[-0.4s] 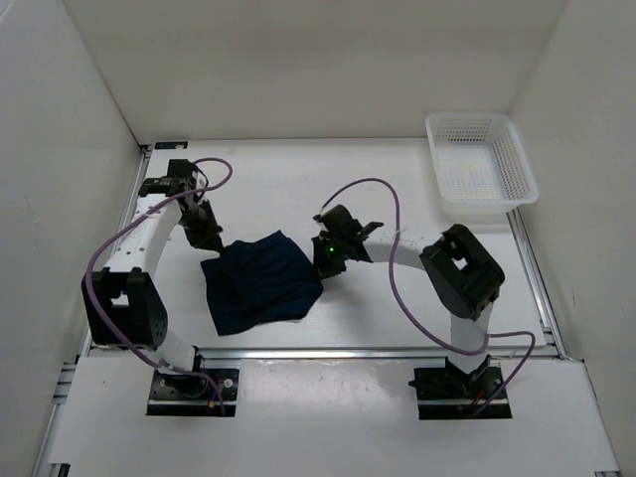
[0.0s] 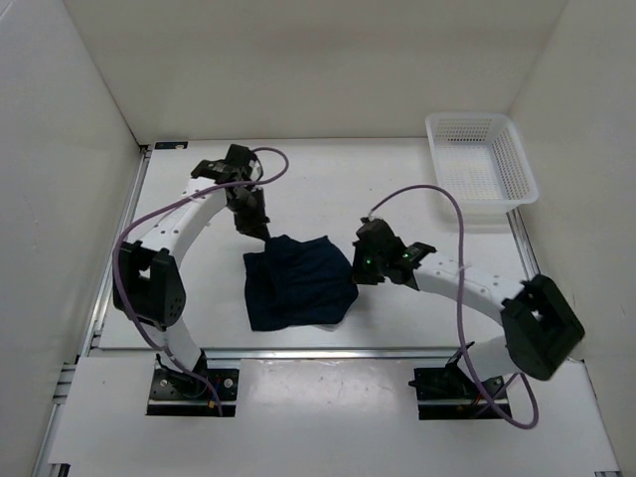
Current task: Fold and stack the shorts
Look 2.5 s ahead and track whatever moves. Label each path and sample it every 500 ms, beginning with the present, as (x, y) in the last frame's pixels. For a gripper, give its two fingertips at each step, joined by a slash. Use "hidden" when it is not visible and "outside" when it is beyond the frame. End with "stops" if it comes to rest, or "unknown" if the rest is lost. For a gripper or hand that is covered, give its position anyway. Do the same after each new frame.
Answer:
dark navy shorts: (299, 283) (304, 283) (306, 283) (306, 283) (307, 272) (310, 250)
robot's left gripper: (269, 238)/(269, 238) (271, 239)/(271, 239) (239, 256)/(263, 248) (271, 260)/(271, 260) (277, 270)/(277, 270) (274, 216)/(285, 214)
robot's right gripper: (350, 278)/(350, 278) (367, 283)/(388, 286) (371, 285)/(395, 287) (338, 252)/(338, 252) (327, 252)/(327, 252) (330, 227)/(350, 232)

